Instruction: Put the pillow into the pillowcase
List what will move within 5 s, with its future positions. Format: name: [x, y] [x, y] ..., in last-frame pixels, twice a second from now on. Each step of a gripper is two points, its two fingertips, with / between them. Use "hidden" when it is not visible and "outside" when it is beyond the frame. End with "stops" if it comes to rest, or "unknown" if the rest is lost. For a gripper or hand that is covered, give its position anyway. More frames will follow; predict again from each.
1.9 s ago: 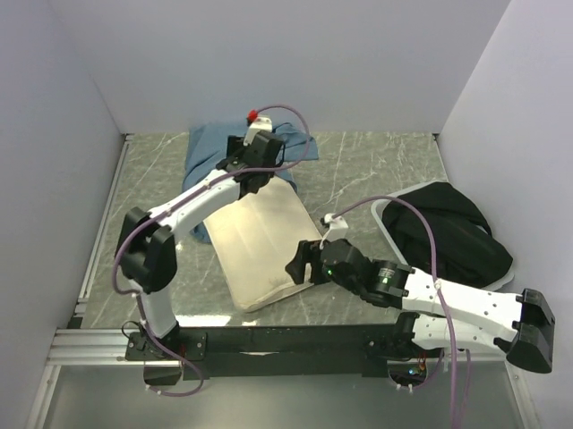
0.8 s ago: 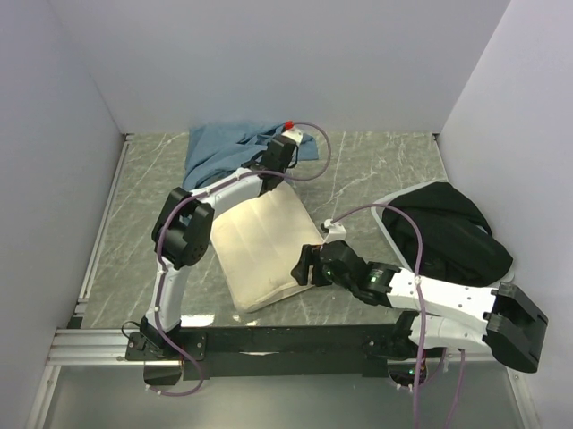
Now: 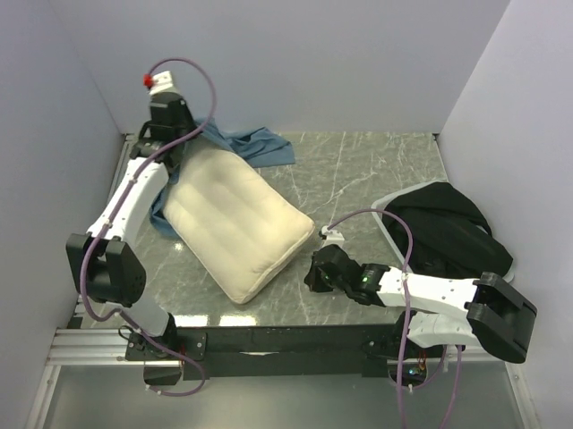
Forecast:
cream pillow: [233, 220] [230, 219] [228, 217] [259, 236] [272, 248] [275, 250] [277, 246] [285, 226] [303, 199] [319, 184] [285, 203]
blue pillowcase: [213, 170] [204, 171] [202, 172] [210, 181] [217, 188] [212, 186] [211, 184] [214, 181] [259, 206] [307, 229] [324, 228]
robot's left gripper: [193, 123]/[193, 123] [198, 129]/[198, 129] [204, 136]/[204, 136] [213, 136]/[215, 135] [197, 152]/[218, 146] [209, 220]/[238, 223] [209, 221]/[222, 224] [248, 196]/[248, 196] [289, 163]/[289, 163] [294, 163]/[294, 163] [251, 223]/[251, 223]
robot's right gripper: [306, 280]/[306, 280] [276, 260]/[299, 263] [270, 255]/[270, 255] [313, 276]/[313, 276] [327, 290]/[327, 290] [327, 290]/[327, 290] [327, 287]/[327, 287] [322, 264]/[322, 264] [327, 185]/[327, 185] [313, 147]/[313, 147] [247, 208]/[258, 206]

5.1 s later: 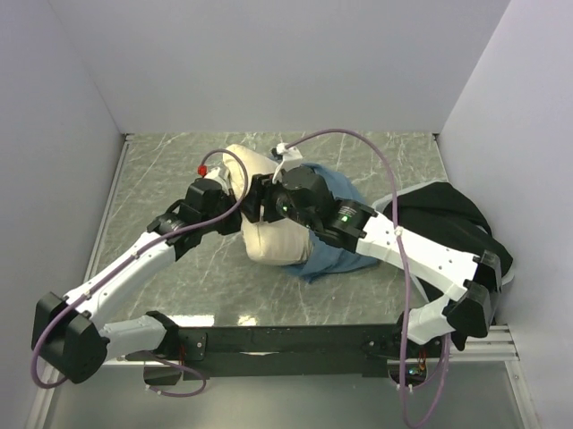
cream pillow: [276, 208] [273, 209] [273, 208] [275, 201] [265, 146] [278, 141] [239, 147] [270, 163] [282, 161] [232, 153] [256, 161]
blue pillowcase: [328, 227] [329, 230] [330, 230] [330, 229] [254, 208] [259, 186] [248, 183] [261, 177] [261, 179] [232, 157] [247, 154]
robot's left gripper: [252, 221]/[252, 221] [251, 224]/[251, 224] [252, 223]/[252, 223] [252, 213]/[252, 213] [237, 113]/[237, 113] [229, 89]/[229, 89] [190, 74]/[190, 74] [199, 82]/[199, 82] [236, 80]/[236, 80] [143, 54]/[143, 54] [193, 49]/[193, 49]
robot's right gripper: [240, 205]/[260, 200] [297, 188]/[315, 189] [308, 197]/[322, 197] [316, 196]/[316, 196] [304, 148]/[304, 148] [320, 135]/[320, 135] [272, 164]/[272, 164] [283, 152]/[283, 152] [331, 124]/[331, 124] [272, 163]/[272, 163] [307, 137]/[307, 137]

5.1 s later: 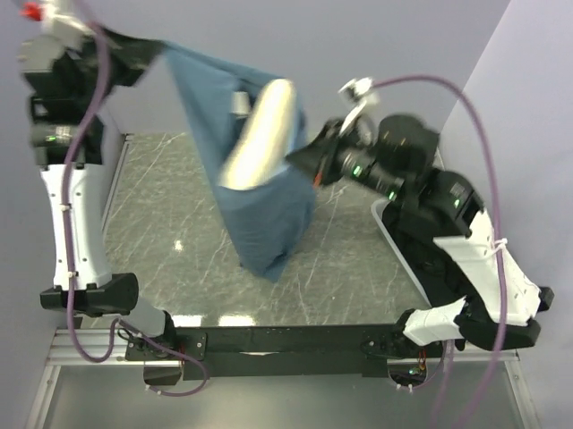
cream pillow: [261, 162] [279, 164] [248, 169] [264, 153] [250, 174] [241, 230] [272, 198] hidden hidden hidden hidden
blue pillowcase: [250, 154] [272, 156] [243, 165] [264, 159] [256, 178] [257, 223] [274, 187] [267, 193] [267, 193] [268, 191] [278, 187]
robot's left gripper: [163, 42]/[163, 42] [231, 46]/[231, 46] [160, 33]/[160, 33] [264, 67]/[264, 67] [129, 150]/[129, 150] [161, 205]/[161, 205] [211, 229]/[211, 228] [192, 226]/[206, 209] [179, 240]/[195, 217] [179, 233]/[190, 214] [208, 252]/[219, 239]
robot's right gripper: [288, 154]/[288, 154] [354, 112]/[354, 112] [285, 161]/[285, 161] [367, 78]/[367, 78] [197, 172]/[197, 172] [251, 253]/[251, 253] [273, 209]/[273, 209] [275, 265]/[295, 259] [286, 274]/[309, 272] [293, 268]/[293, 268] [329, 229]/[329, 229]

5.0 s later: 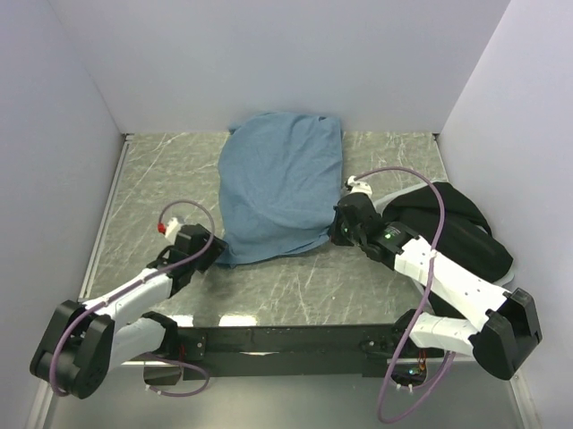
blue pillowcase: [279, 187] [280, 185] [280, 182] [279, 183] [279, 184] [287, 198] [283, 205] [283, 206] [283, 206] [283, 206] [283, 200]
robot's left gripper: [213, 256]/[225, 243] [215, 259]/[227, 246] [226, 256]/[226, 256] [230, 264]/[243, 257] [244, 266]/[253, 262] [224, 247]/[224, 247] [206, 259]/[206, 259] [203, 259]/[203, 259] [204, 259]/[204, 259] [205, 259]/[205, 259] [205, 246]/[205, 246]
robot's right gripper: [330, 232]/[330, 232] [335, 229]/[335, 229] [332, 197]/[332, 197] [334, 185]/[334, 185] [335, 187]/[335, 187] [333, 254]/[353, 255] [343, 268]/[360, 275] [345, 273]/[355, 280] [348, 272]/[359, 280] [345, 271]/[349, 273] [348, 261]/[348, 261]

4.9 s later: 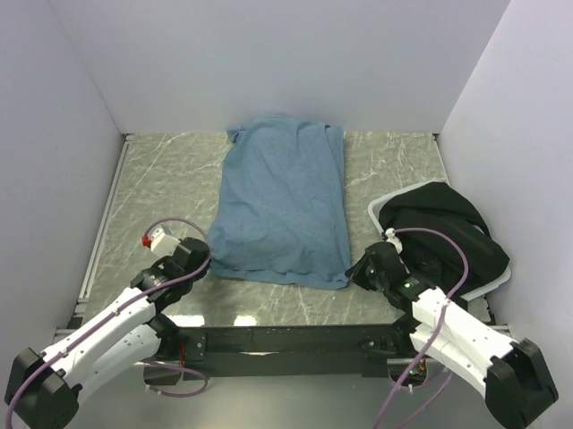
blue pillowcase: [283, 206] [281, 182] [269, 162] [262, 144] [282, 126] [251, 223] [254, 242] [251, 179] [253, 198] [258, 220] [259, 226]
robot's left gripper: [205, 256]/[205, 256] [181, 151]/[181, 151] [112, 51]/[112, 51] outside outside [147, 177]/[147, 177] [187, 246]/[187, 246] [180, 173]/[180, 173] [161, 241]/[161, 241] [147, 279]/[149, 261] [165, 249]/[174, 229]
robot's right gripper: [347, 273]/[347, 273] [367, 154]/[367, 154] [411, 78]/[411, 78] [390, 1]/[390, 1] [428, 57]/[428, 57] [363, 212]/[363, 212] [326, 247]/[326, 247] [329, 172]/[329, 172] [344, 249]/[344, 249] [355, 280]/[362, 286] [343, 257]/[360, 267]

